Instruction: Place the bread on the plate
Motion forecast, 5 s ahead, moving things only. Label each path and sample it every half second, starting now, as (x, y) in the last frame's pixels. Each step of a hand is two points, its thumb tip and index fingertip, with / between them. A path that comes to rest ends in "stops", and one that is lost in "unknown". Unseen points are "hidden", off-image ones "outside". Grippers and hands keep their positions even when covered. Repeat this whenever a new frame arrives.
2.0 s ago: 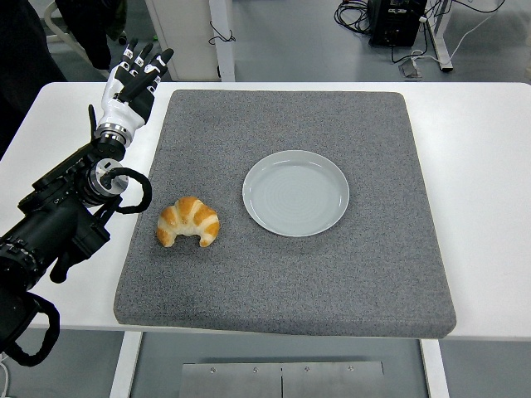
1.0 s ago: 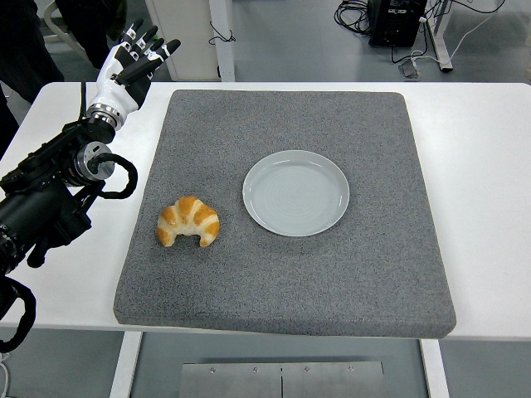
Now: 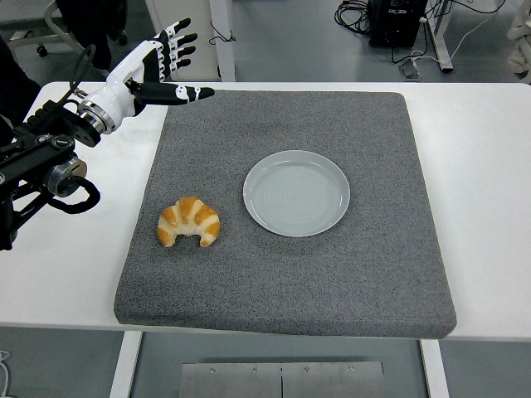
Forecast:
croissant: (188, 221) (188, 221) (188, 221) (188, 221) (188, 221) (188, 221) (188, 221) (188, 221) (190, 218) (191, 209) (183, 157)
black and white robot hand: (214, 92)/(190, 20) (208, 162)/(210, 83) (198, 193)/(214, 112) (187, 225)/(214, 148) (185, 237)/(216, 162) (187, 242)/(218, 169) (190, 244)/(220, 172) (193, 242)/(223, 177) (198, 235)/(222, 196) (199, 224)/(219, 198) (193, 172)/(212, 143)

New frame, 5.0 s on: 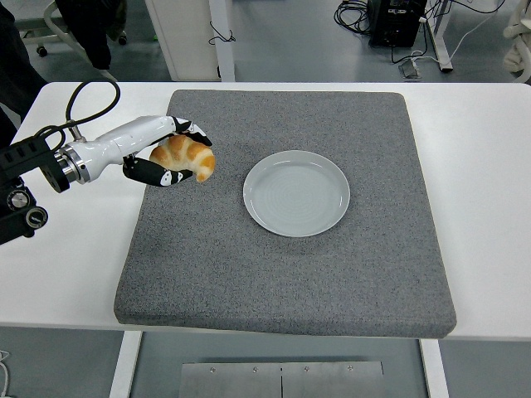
croissant: (183, 158) (198, 119) (254, 119) (293, 135) (308, 174) (299, 185) (290, 190) stops
black and white robot hand: (192, 173)/(212, 145) (208, 134)/(228, 104) (262, 135)/(283, 104) (300, 150)/(323, 122) (313, 189)/(337, 166) (304, 200)/(328, 177) (298, 205)/(320, 183) (296, 207)/(320, 179) (294, 213)/(327, 159) (304, 192)/(335, 115) (291, 128)/(310, 38)

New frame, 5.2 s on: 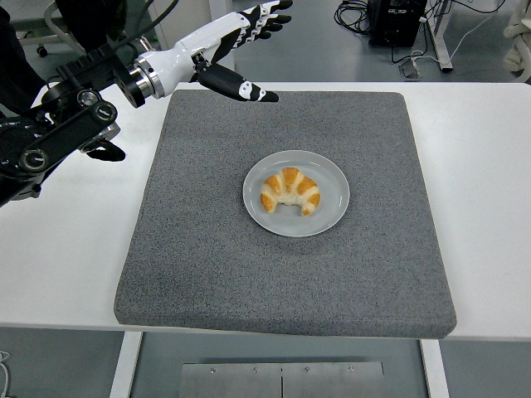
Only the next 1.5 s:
black and white robot hand: (278, 98)/(292, 3) (246, 37)/(234, 0) (203, 7)/(165, 0) (173, 15)/(132, 0)

